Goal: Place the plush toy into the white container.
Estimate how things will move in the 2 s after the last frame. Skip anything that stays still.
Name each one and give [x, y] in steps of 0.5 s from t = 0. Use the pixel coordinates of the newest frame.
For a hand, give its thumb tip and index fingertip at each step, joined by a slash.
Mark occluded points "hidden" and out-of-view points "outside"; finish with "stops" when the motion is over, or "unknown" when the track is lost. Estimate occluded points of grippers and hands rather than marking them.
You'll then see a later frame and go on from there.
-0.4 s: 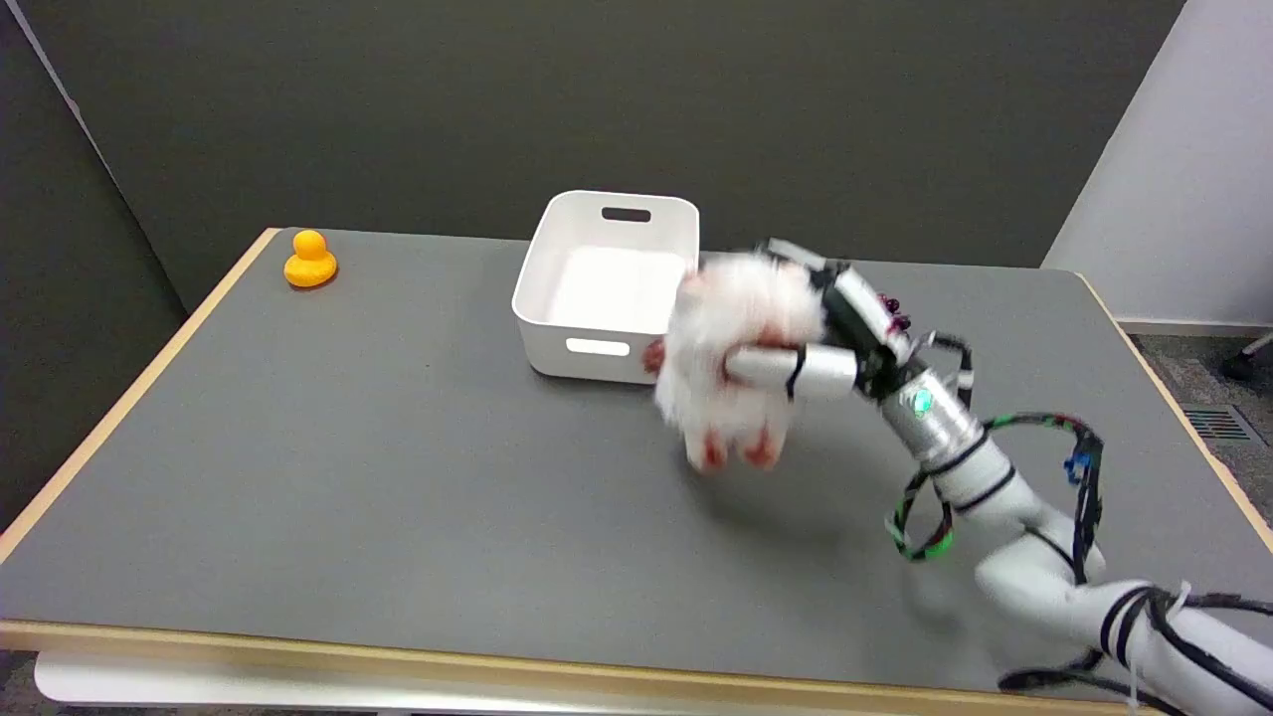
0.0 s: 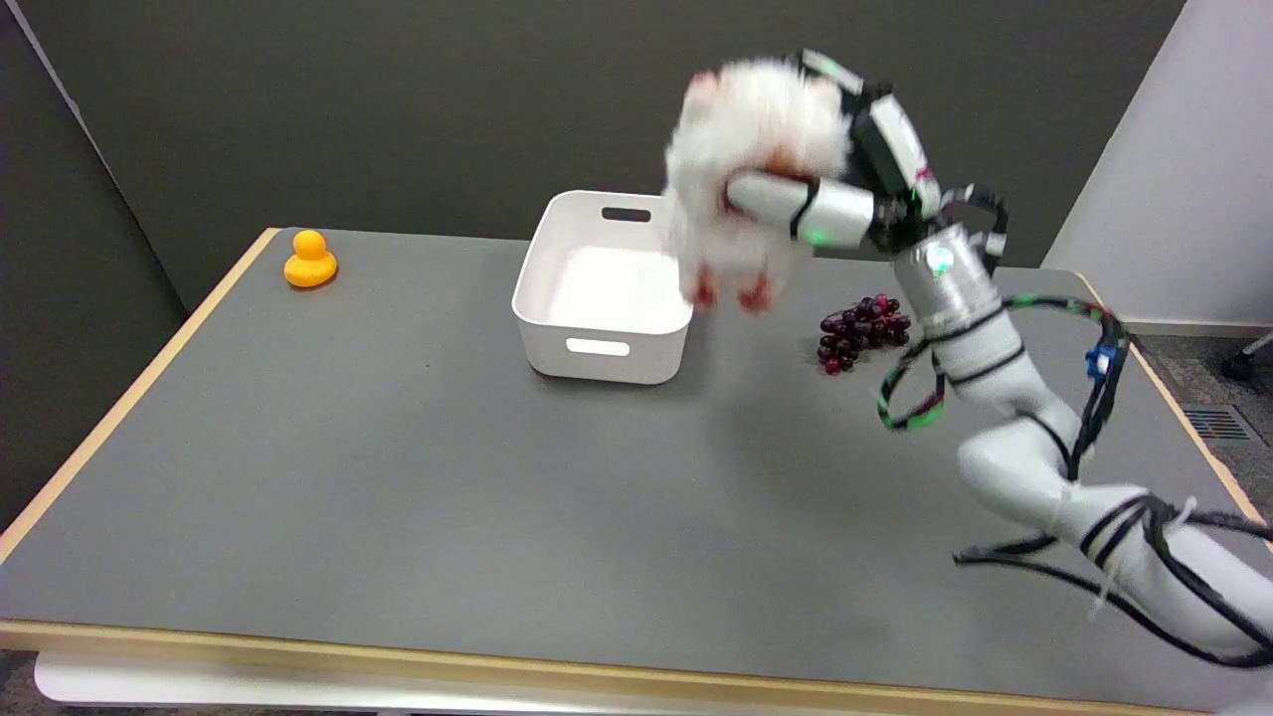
fluffy white and brown plush toy: [752, 177] [686, 101] [613, 215] [576, 265] [587, 273]
white five-fingered robot hand: [730, 189]/[786, 64] [656, 107]/[718, 0] [580, 196]/[627, 118] [586, 146]/[629, 66] [664, 84]/[702, 22]

